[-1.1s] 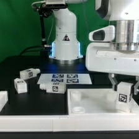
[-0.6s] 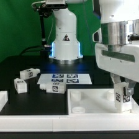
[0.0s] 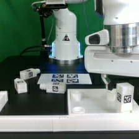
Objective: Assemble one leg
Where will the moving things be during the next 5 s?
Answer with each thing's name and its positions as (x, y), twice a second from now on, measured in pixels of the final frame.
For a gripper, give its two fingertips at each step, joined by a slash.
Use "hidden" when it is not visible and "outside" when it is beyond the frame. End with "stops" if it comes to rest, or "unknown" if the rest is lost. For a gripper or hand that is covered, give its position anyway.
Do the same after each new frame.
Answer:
gripper: (113, 90)/(138, 93) (110, 93)/(137, 92) (117, 94)/(133, 93) (120, 92)/(131, 94) (126, 93)/(131, 96) (114, 93)/(135, 98) (110, 94)/(136, 97) (110, 95)/(137, 95) (118, 95)/(130, 96) (122, 93)/(131, 96) (129, 94)/(134, 99)

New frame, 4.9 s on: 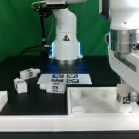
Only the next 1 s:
gripper: (128, 94)/(133, 99) (130, 95)/(132, 100) (130, 96)/(130, 100)

